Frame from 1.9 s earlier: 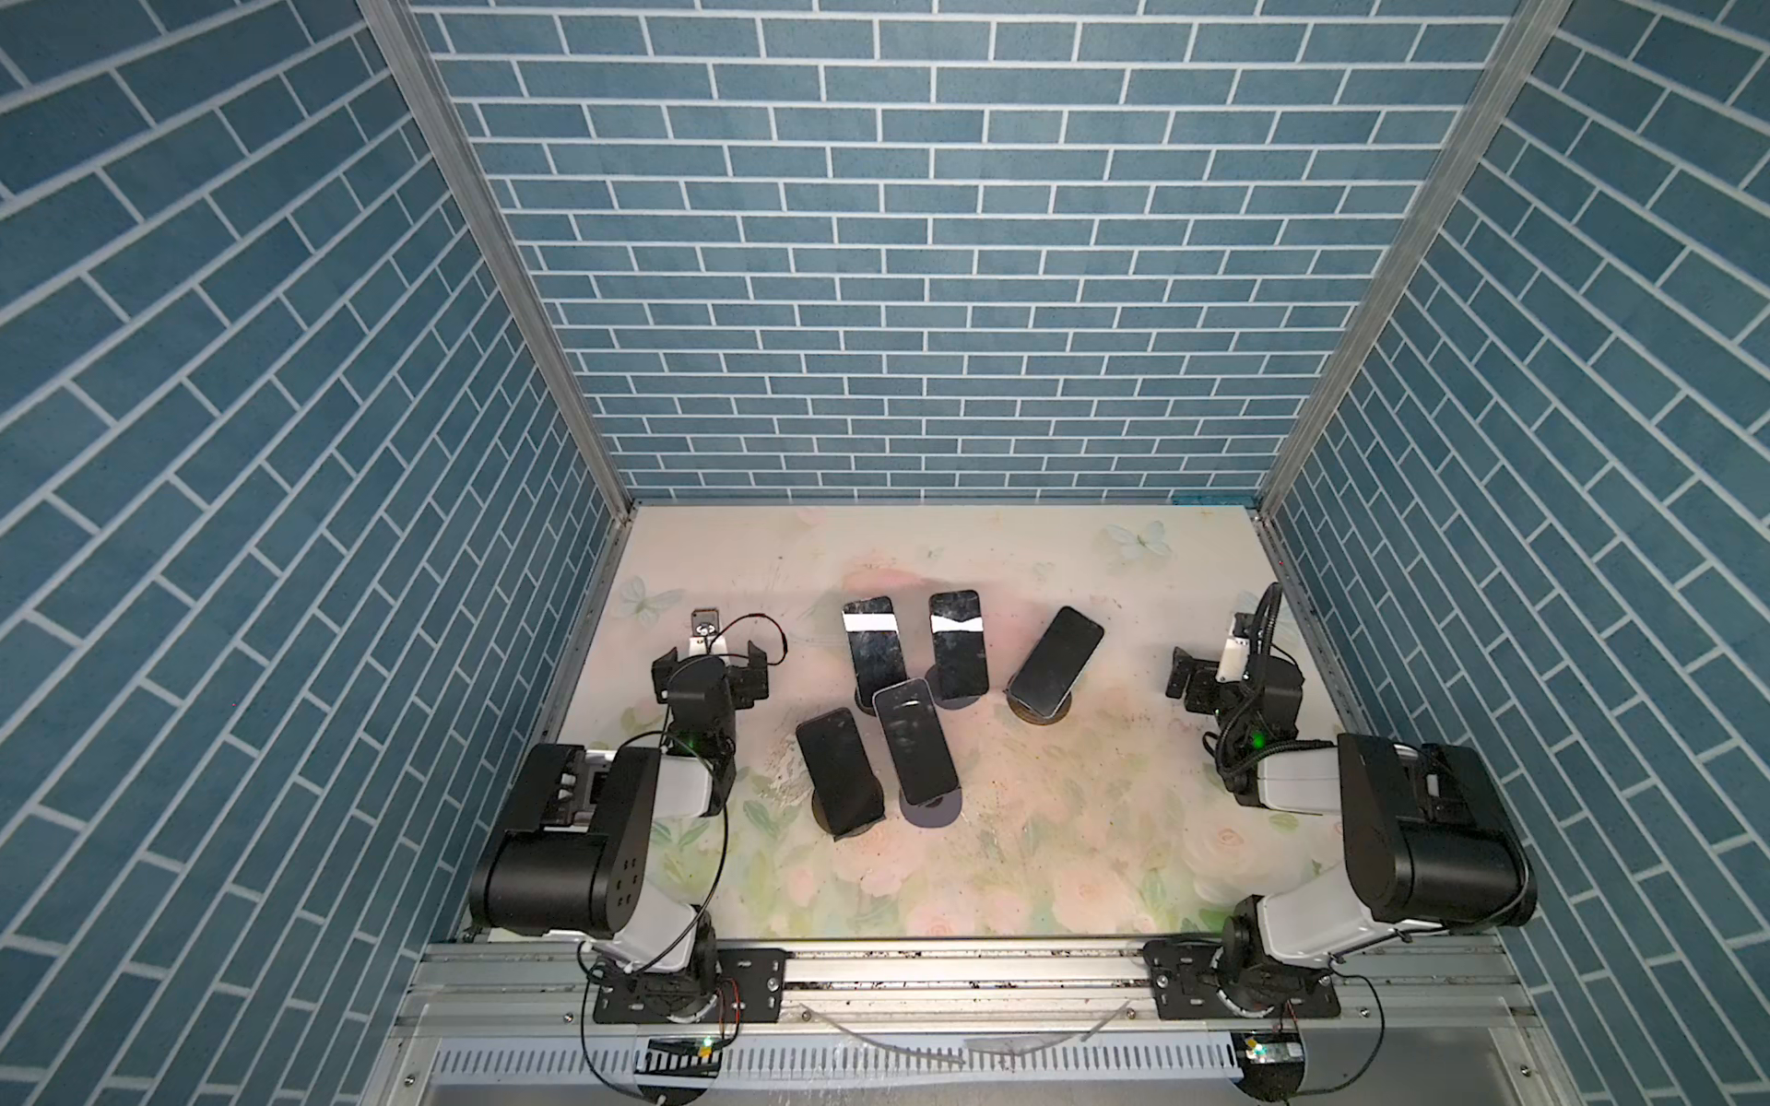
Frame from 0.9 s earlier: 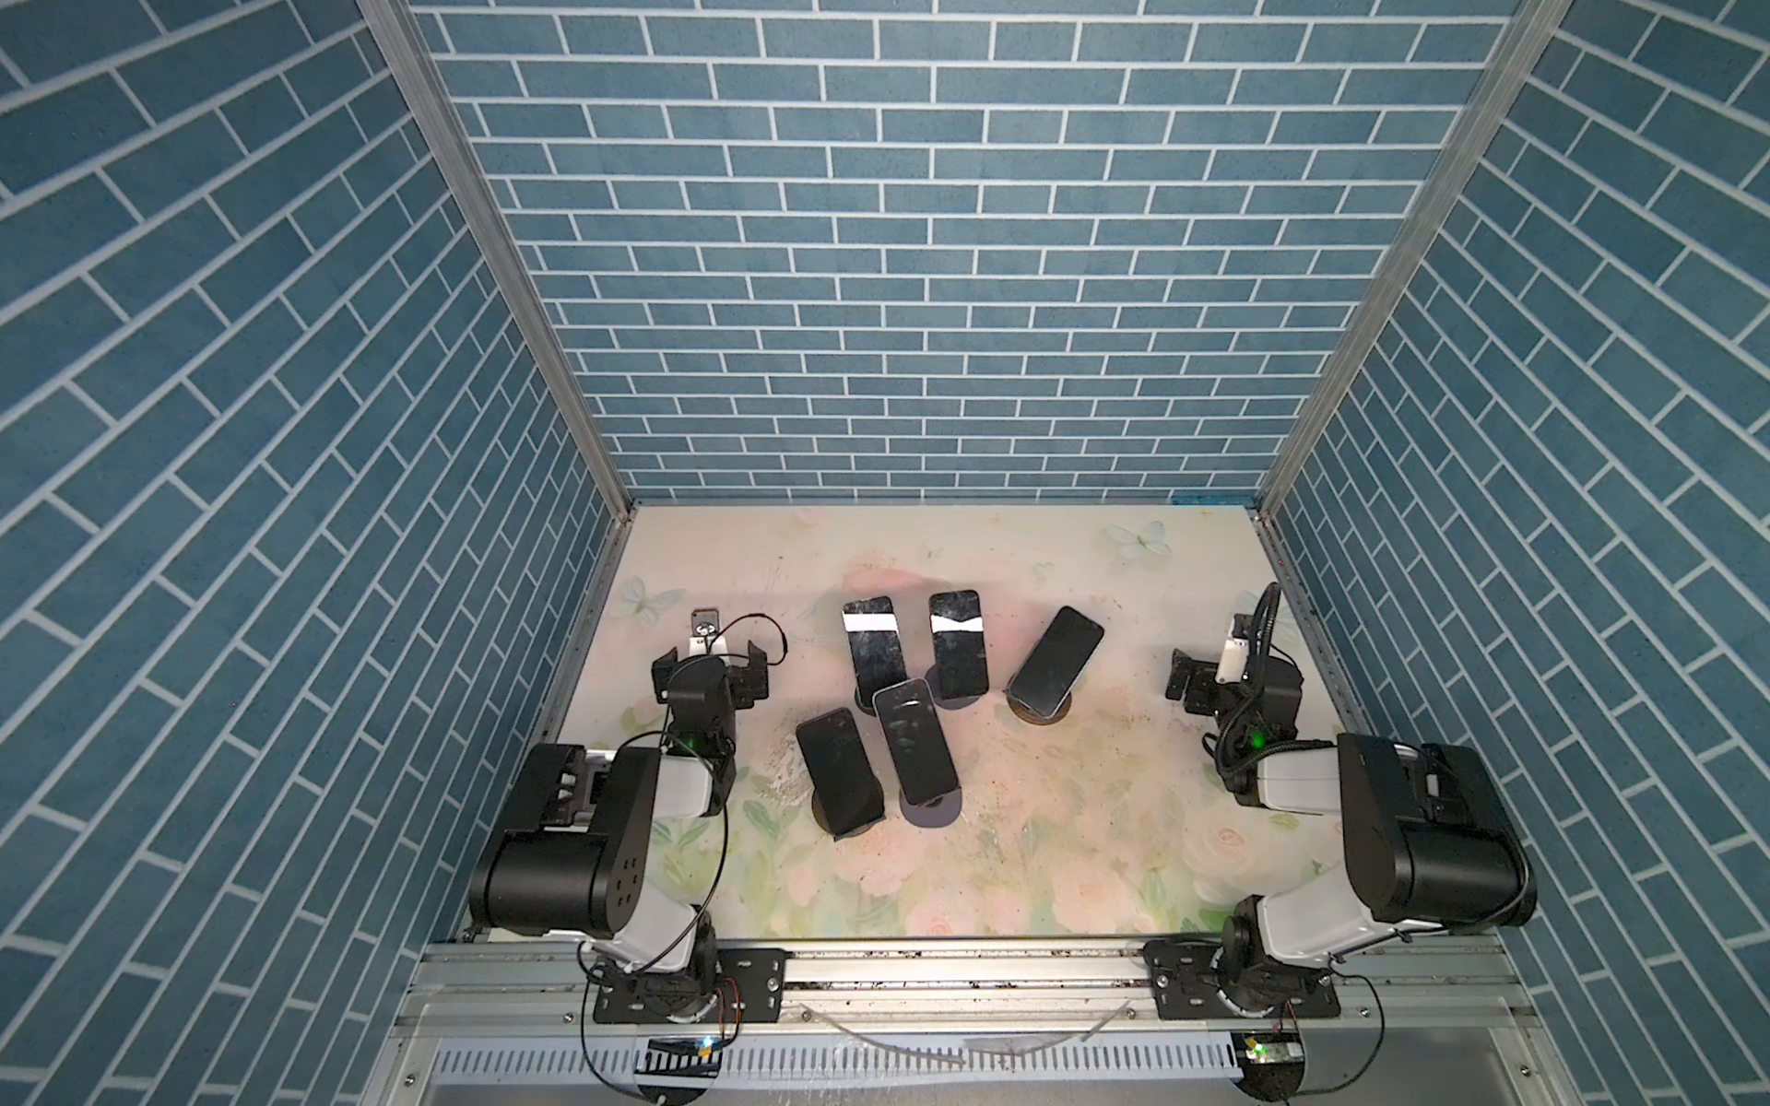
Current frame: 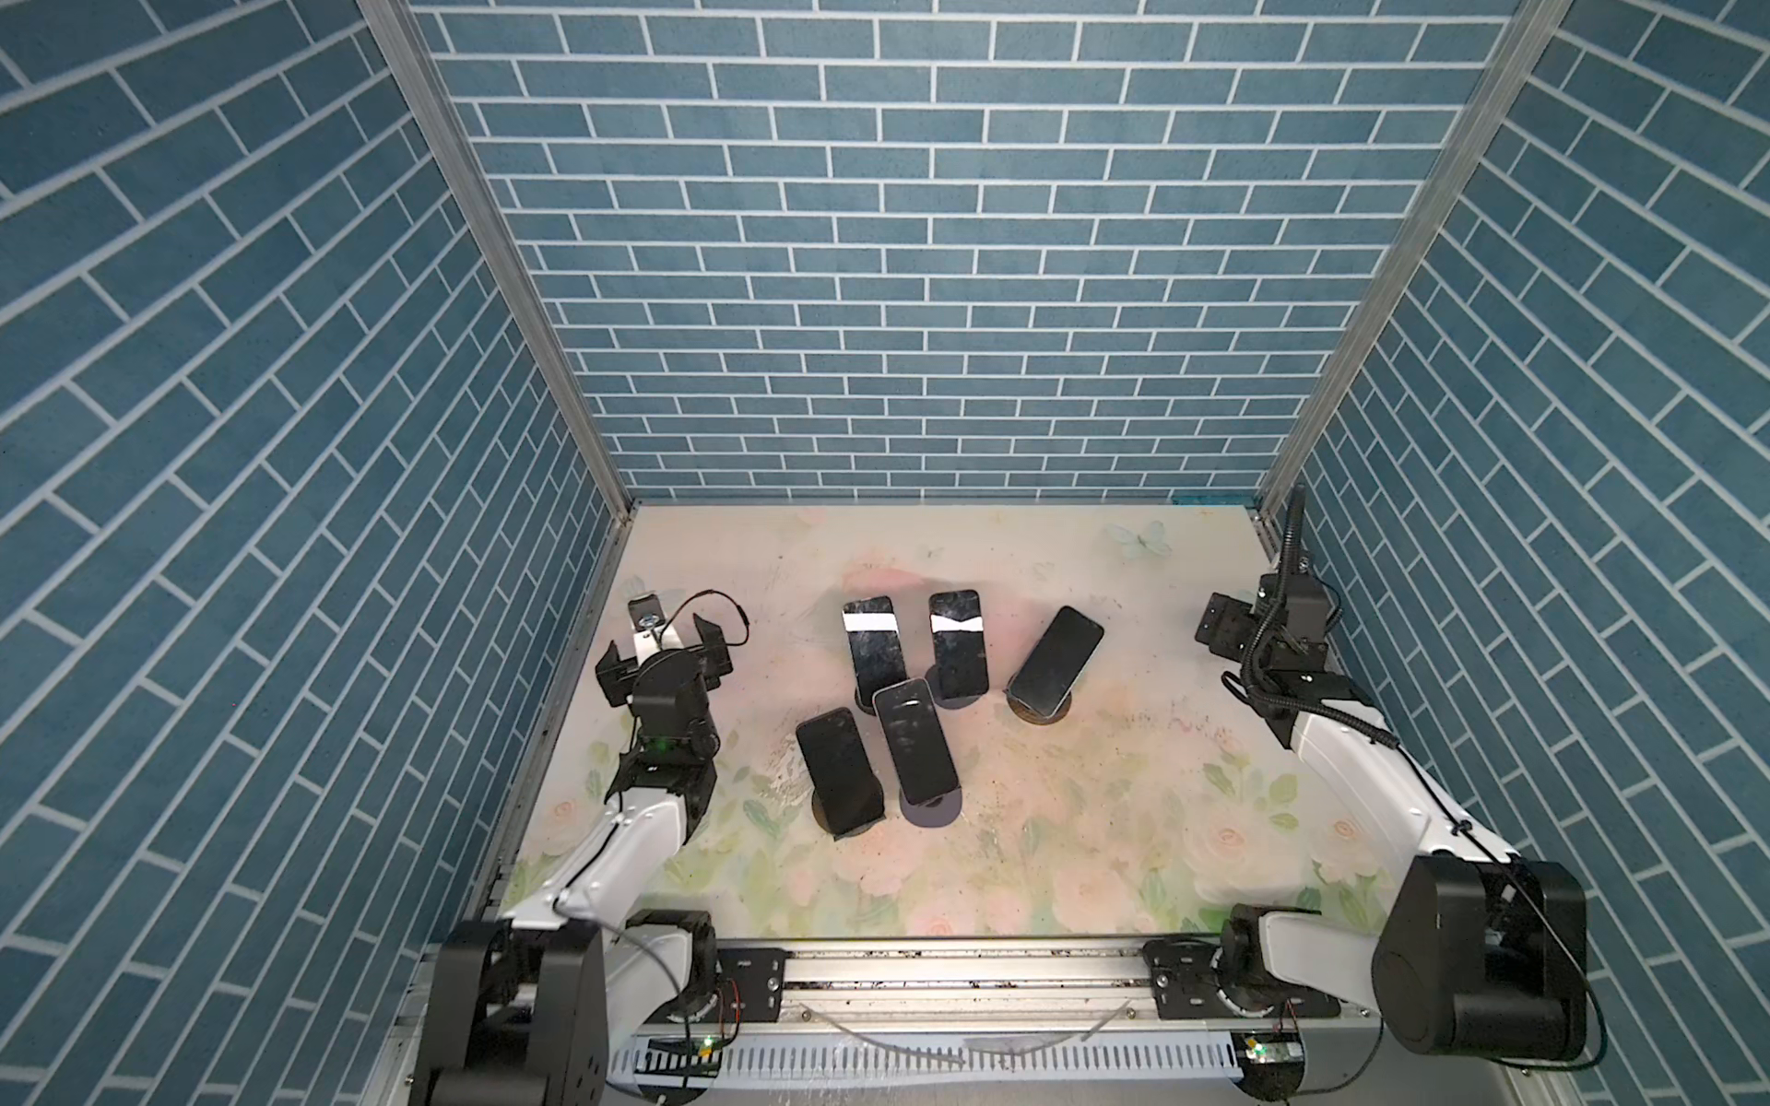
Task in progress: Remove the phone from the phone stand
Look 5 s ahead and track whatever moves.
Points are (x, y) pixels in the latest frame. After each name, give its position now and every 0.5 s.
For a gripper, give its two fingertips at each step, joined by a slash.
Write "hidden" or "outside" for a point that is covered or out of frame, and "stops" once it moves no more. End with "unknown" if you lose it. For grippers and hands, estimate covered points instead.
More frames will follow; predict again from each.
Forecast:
black smartphone: (1054, 661) (1054, 661) (1054, 661) (1054, 661) (1054, 661) (1054, 661) (1054, 661) (1052, 648) (1112, 641) (1149, 669) (1132, 674)
robot's left gripper: (617, 644)/(694, 619) (655, 640)/(739, 617) (743, 654)/(823, 652) stops
robot's right gripper: (1215, 606)/(1278, 628) (1183, 605)/(1254, 635) (1105, 612)/(1175, 636) (1063, 616)/(1130, 640) (1050, 616)/(1113, 641) (1037, 622)/(1095, 646) (1039, 625)/(1083, 645) (1034, 619)/(1079, 636) (1084, 581)/(1130, 601) (1143, 644)/(1191, 663) (1112, 657)/(1158, 666)

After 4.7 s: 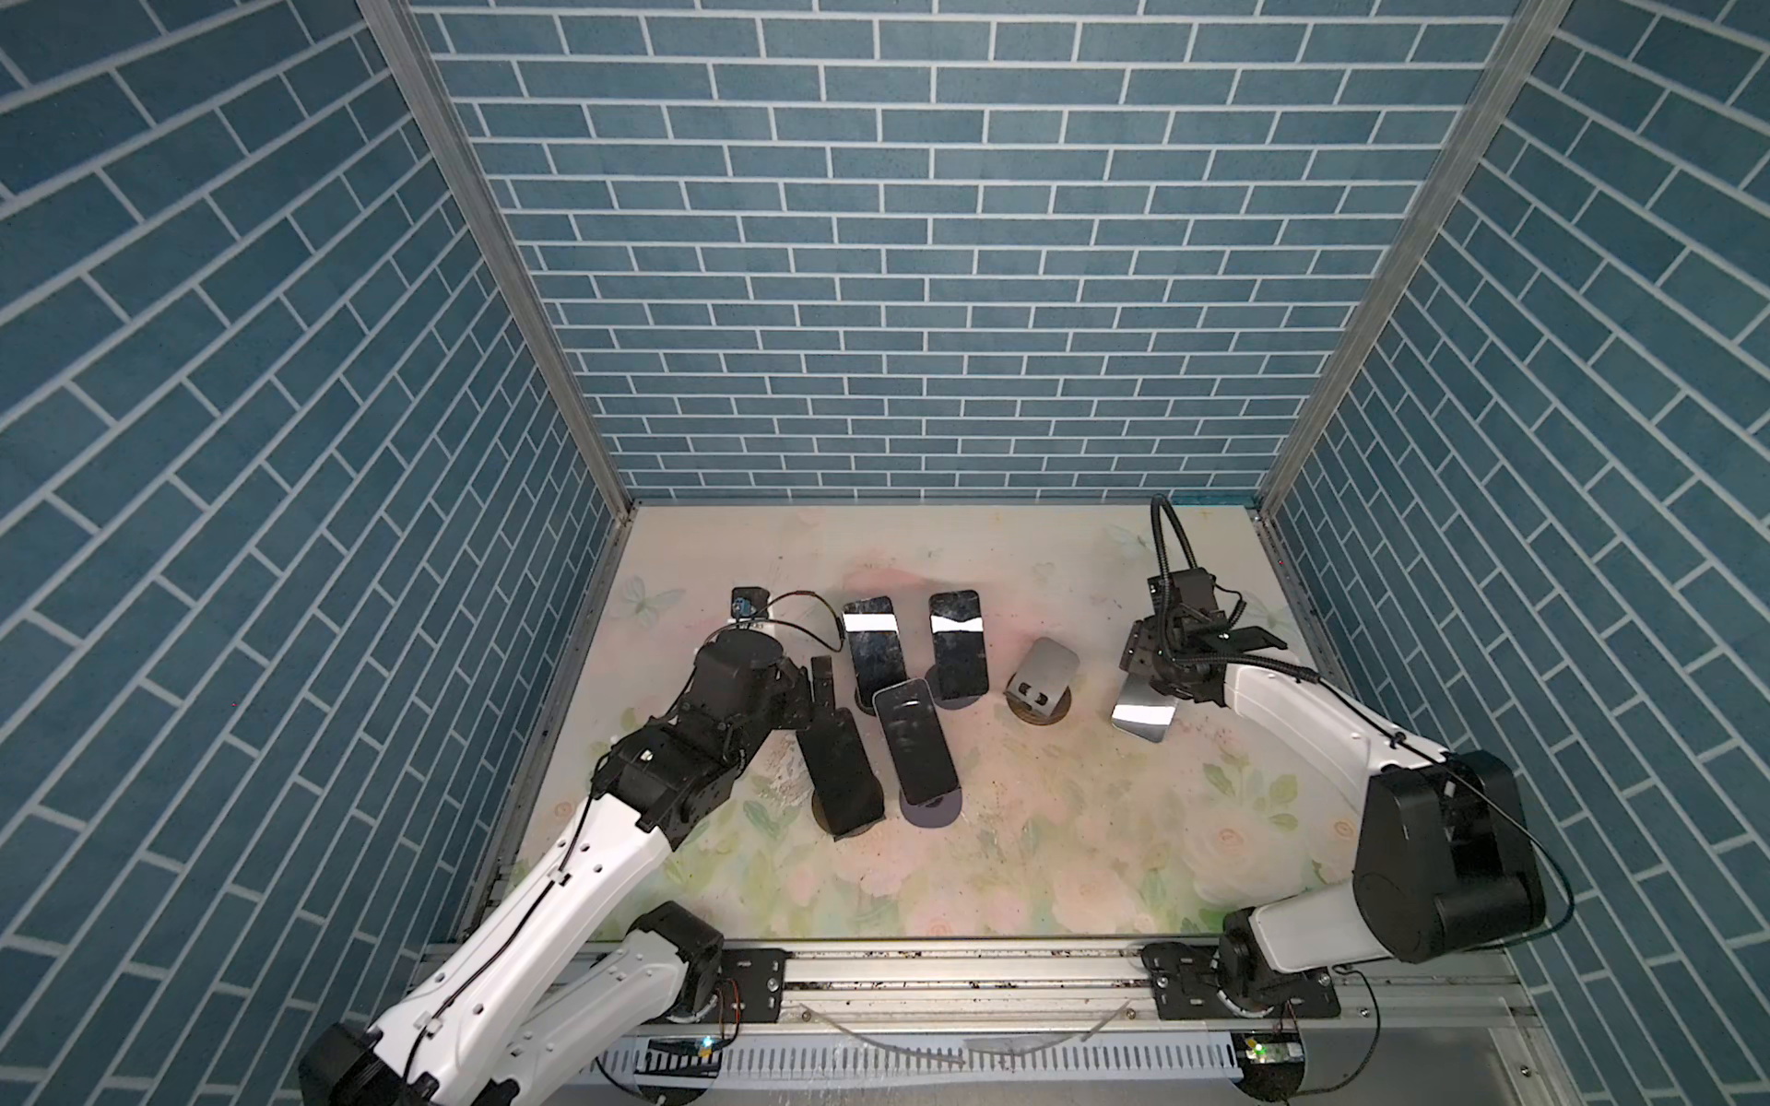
black smartphone: (1153, 688) (1117, 664) (1097, 645) stops
robot's left gripper: (751, 662)/(829, 662) (750, 662)/(829, 661) (747, 658)/(826, 658) (746, 659)/(825, 658) (745, 660)/(824, 660) (743, 660)/(823, 660) (743, 661)/(822, 661) (739, 659)/(820, 658) (779, 636)/(861, 651) (871, 628)/(945, 667) (894, 637)/(964, 682)
robot's right gripper: (1135, 651)/(1182, 668) (1092, 635)/(1137, 640) (1064, 621)/(1105, 622) (1064, 621)/(1104, 621) (1065, 616)/(1104, 616) (1065, 615)/(1104, 615) (1064, 614)/(1104, 614) (1062, 614)/(1105, 614) (1062, 613)/(1106, 614) (1083, 589)/(1131, 599) (1050, 619)/(1115, 632)

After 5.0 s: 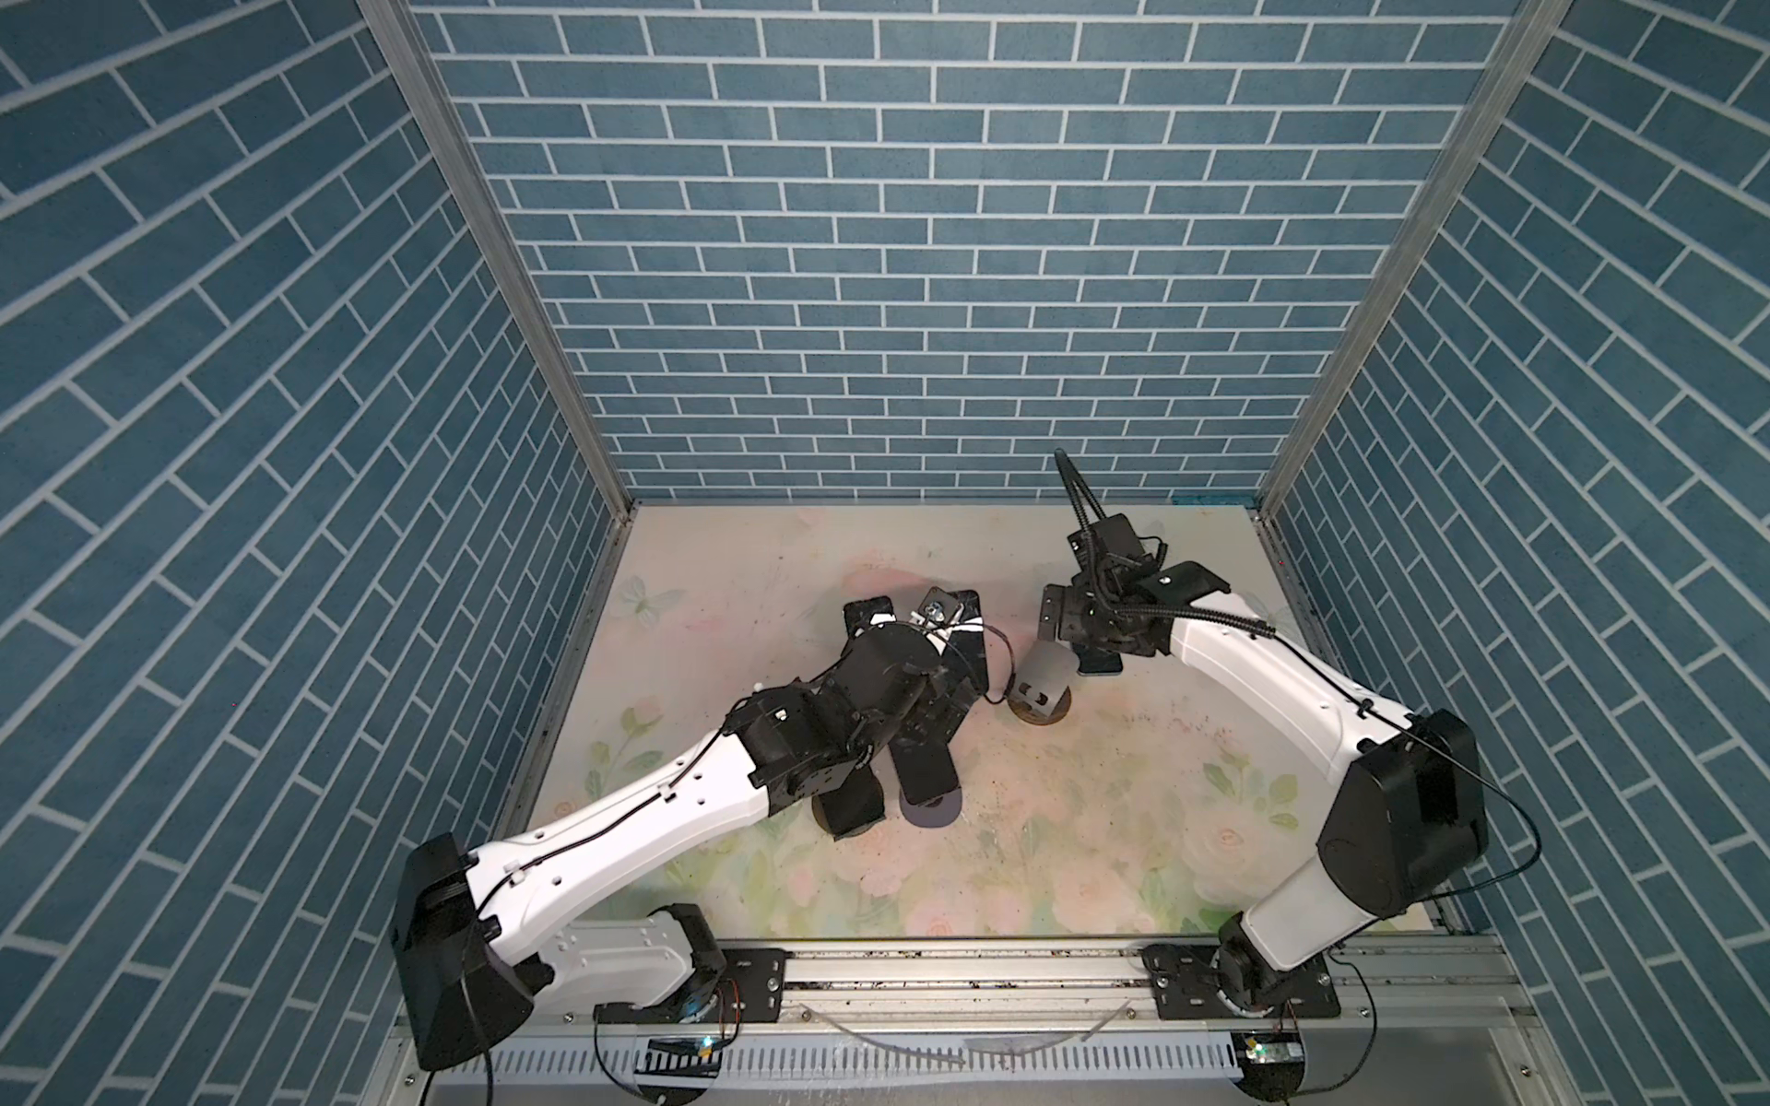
grey phone stand with wooden base: (1040, 680) (1040, 680) (1040, 680) (1040, 679) (1037, 673) (1032, 666) (1121, 619) (1182, 617) (1186, 639) (1184, 652) (1184, 661)
robot's left gripper: (894, 637)/(964, 682) (870, 645)/(941, 688) (854, 652)/(925, 696) (849, 657)/(918, 702) (846, 656)/(915, 702) (846, 656)/(914, 702) (843, 654)/(912, 700) stops
robot's right gripper: (1050, 619)/(1116, 632) (1032, 636)/(1097, 656) (1020, 651)/(1082, 672) (1020, 664)/(1069, 680) (1017, 659)/(1058, 673) (1010, 648)/(1052, 661) (1100, 593)/(1140, 613) (1175, 600)/(1214, 626) (1174, 615)/(1211, 641) (1170, 630)/(1206, 656) (1166, 636)/(1204, 663)

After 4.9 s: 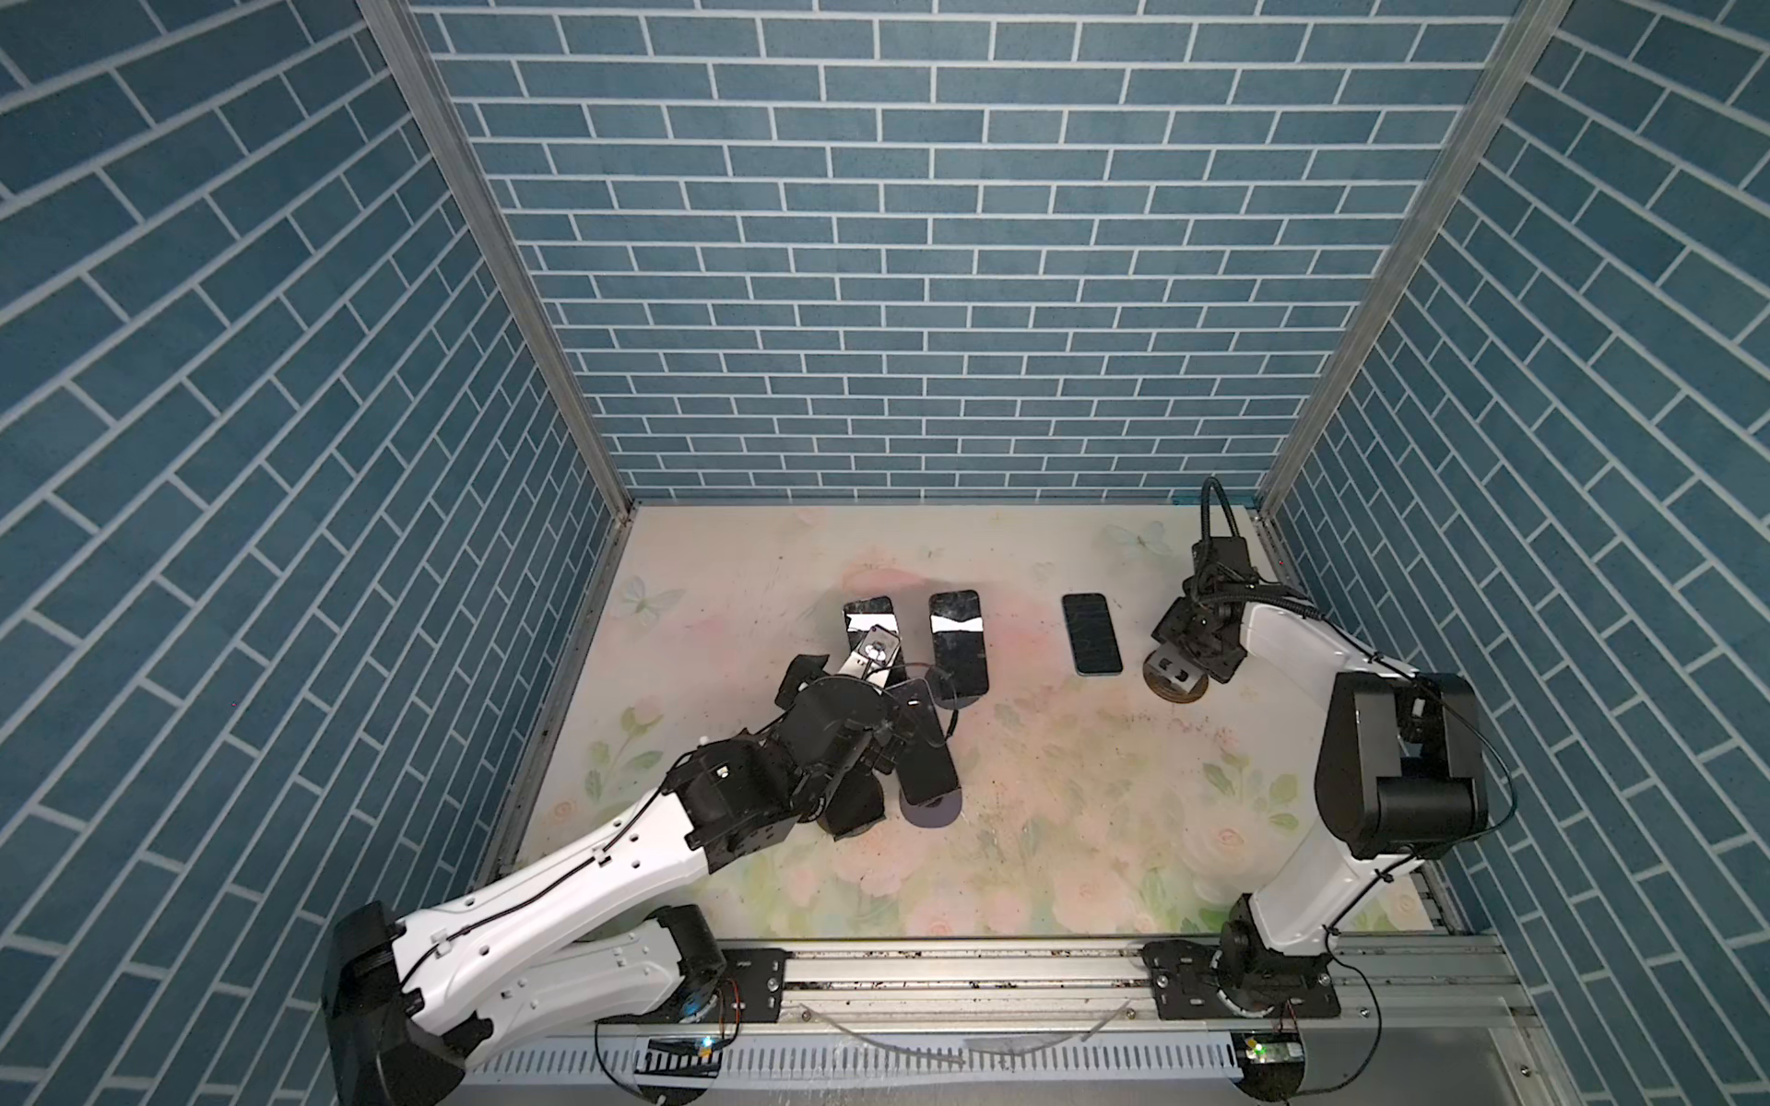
robot's left gripper: (830, 660)/(903, 701) (830, 660)/(903, 701) (824, 658)/(897, 697) (799, 657)/(879, 682) (775, 665)/(859, 675) (758, 671)/(845, 675) (758, 679)/(845, 686) (754, 677)/(840, 686) (748, 677)/(835, 686) stops
robot's right gripper: (1166, 637)/(1204, 663) (1159, 631)/(1210, 667) (1181, 617)/(1236, 657) (1181, 607)/(1243, 644) (1100, 620)/(1164, 638) (1024, 637)/(1085, 641) (944, 637)/(1003, 629) (929, 635)/(989, 625) (922, 631)/(979, 622) stops

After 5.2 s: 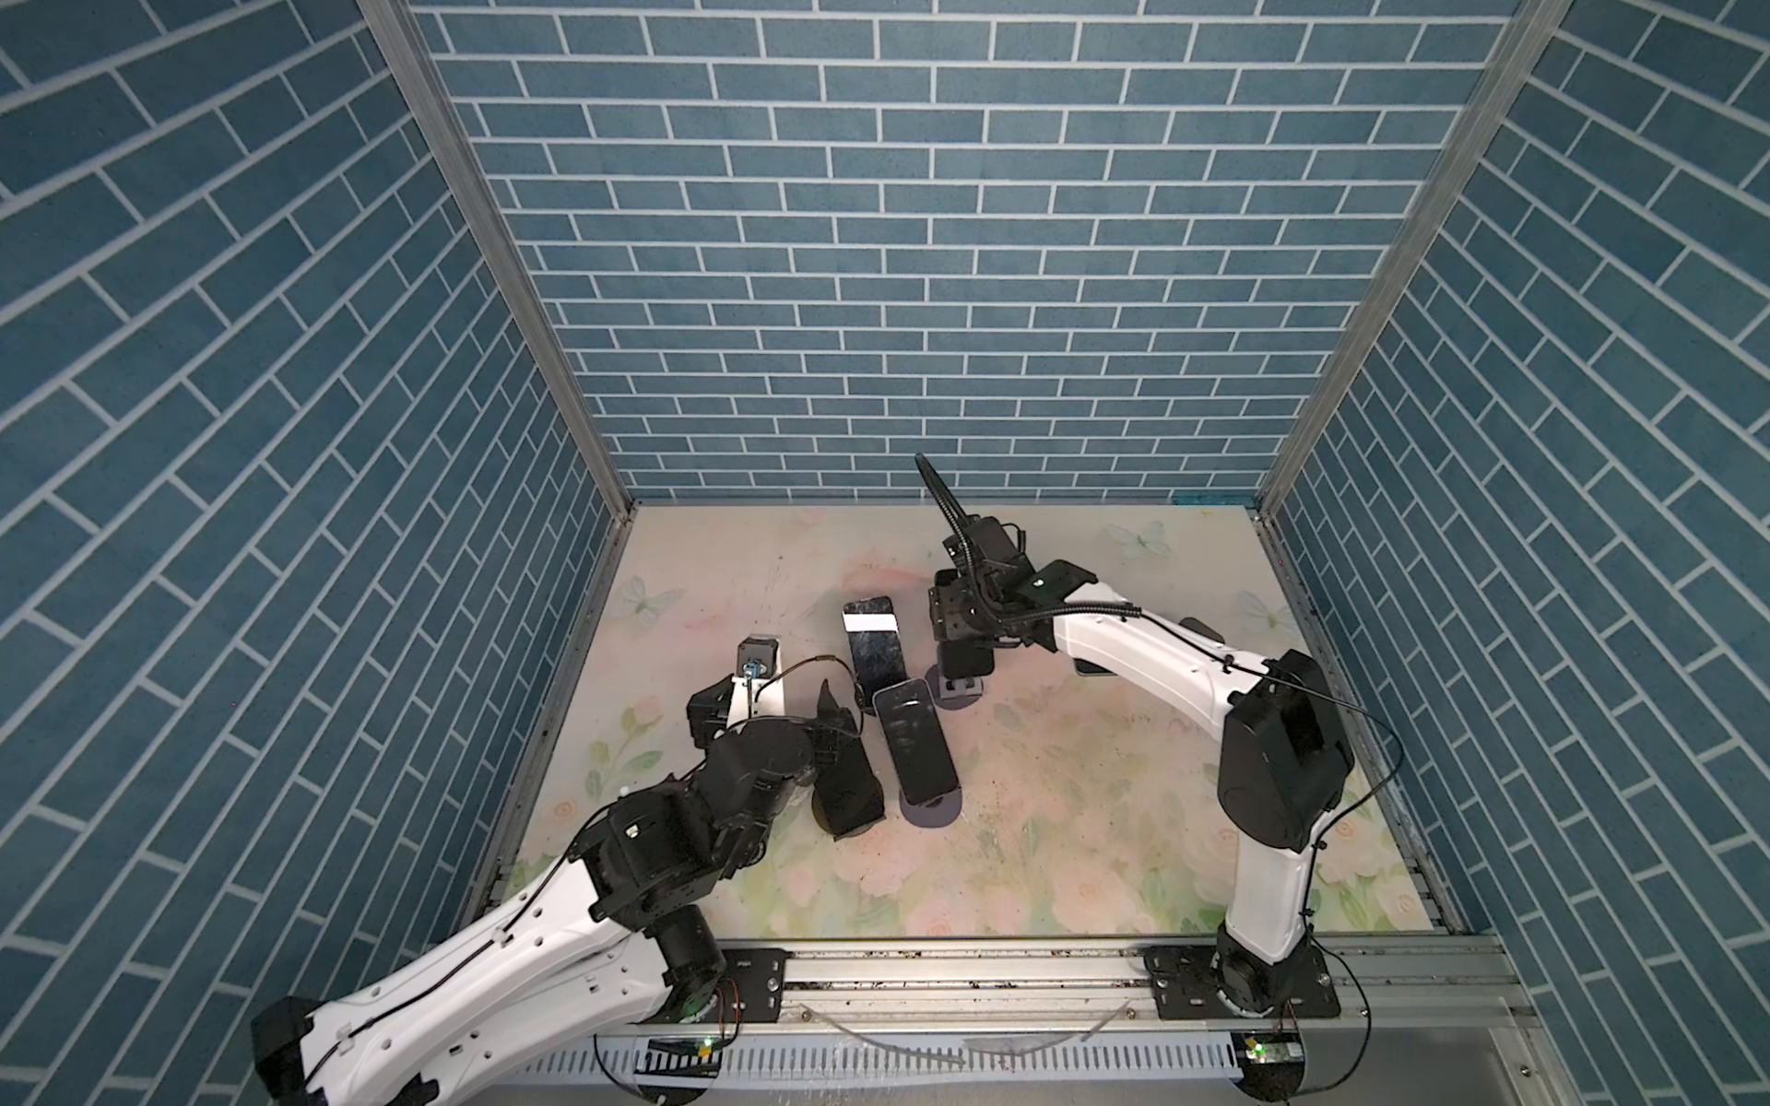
black smartphone: (962, 622) (1028, 608) (1057, 637) (1044, 662) (1034, 654) (1035, 644) stops
robot's right gripper: (934, 612)/(979, 606) (1006, 595)/(1052, 596) (1029, 623)/(1074, 625) (1017, 647)/(1060, 648) (1007, 640)/(1050, 639) (1008, 631)/(1050, 630) (1010, 630)/(1052, 630) (1009, 627)/(1055, 626) (1010, 629)/(1058, 629) (1019, 611)/(1071, 613) (971, 630)/(1027, 628)

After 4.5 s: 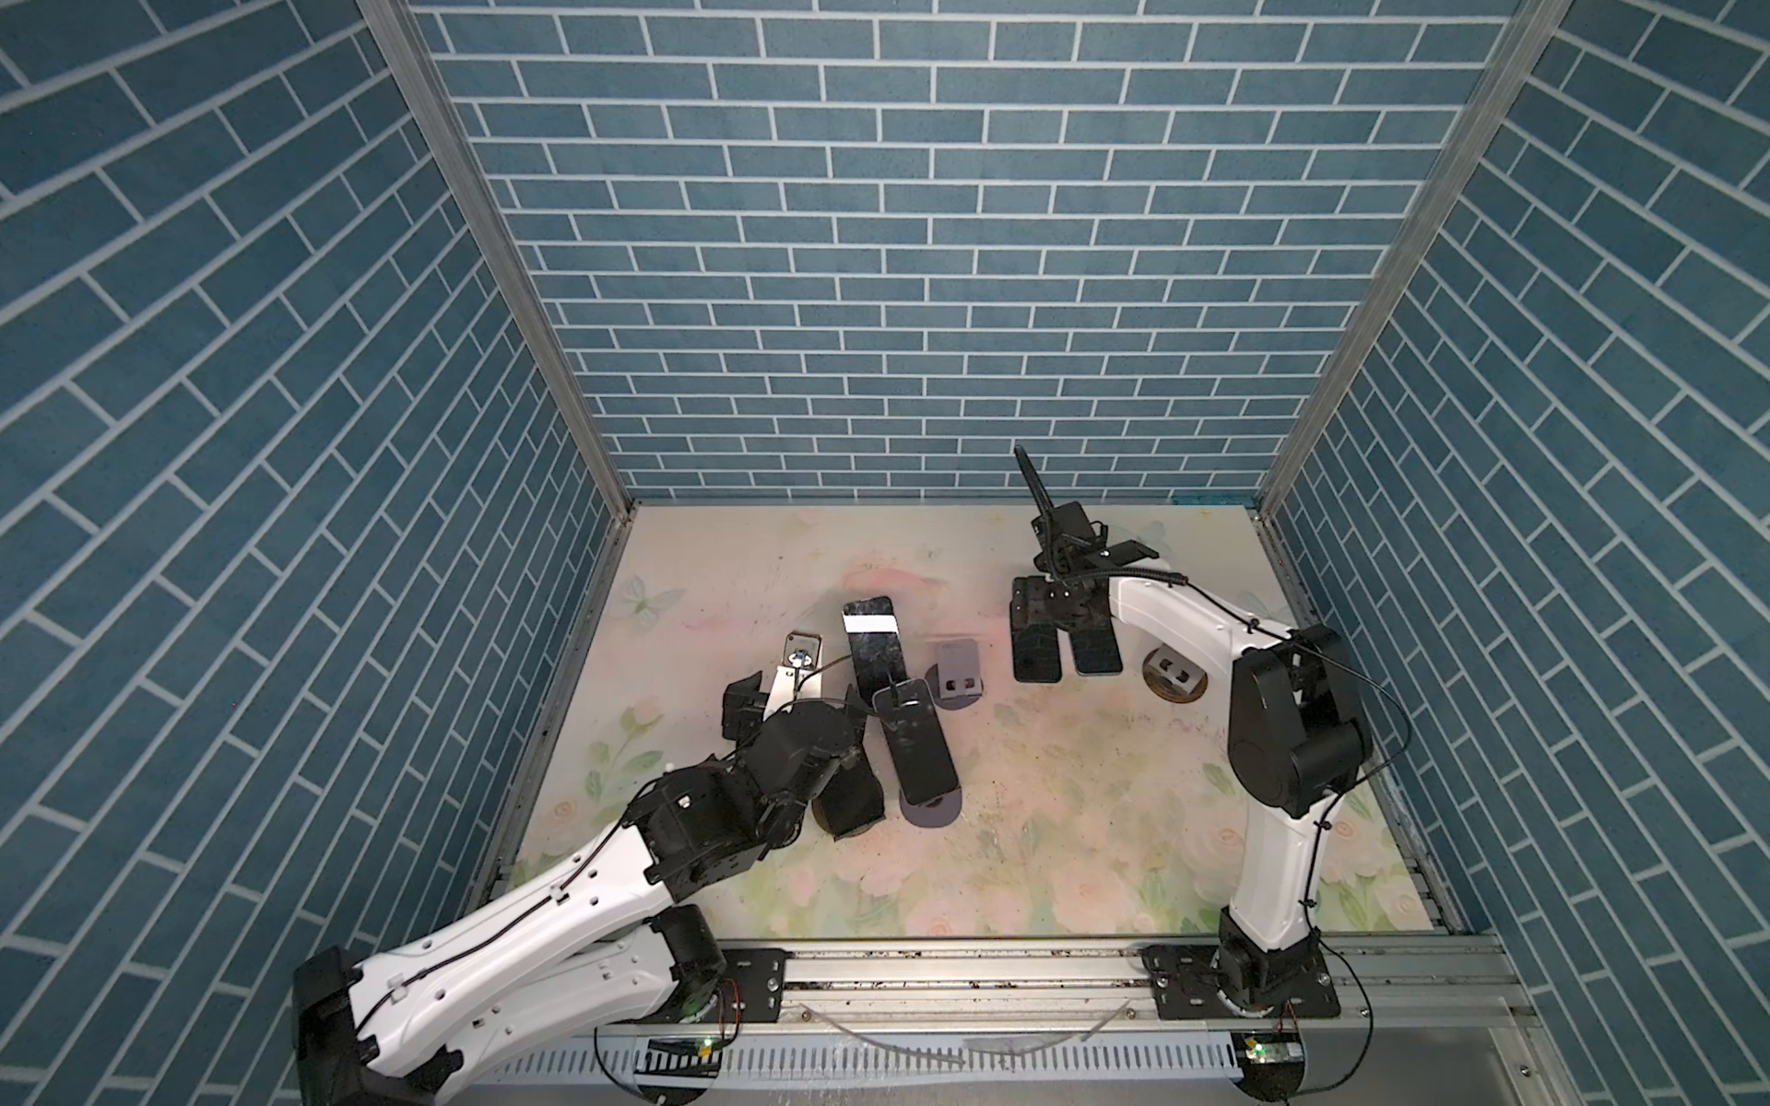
purple-grey phone stand: (957, 672) (957, 672) (957, 672) (957, 672) (957, 672) (1013, 666) (1107, 657) (1201, 648) (1267, 691) (1239, 733) (1236, 733)
robot's right gripper: (1019, 611)/(1071, 613) (968, 632)/(1023, 629) (943, 633)/(998, 629) (926, 654)/(980, 650) (931, 662)/(966, 660) (950, 634)/(986, 634) (1061, 597)/(1097, 605) (1171, 609)/(1210, 625) (1252, 662)/(1290, 689) (1224, 704)/(1261, 732) (1215, 701)/(1264, 738)

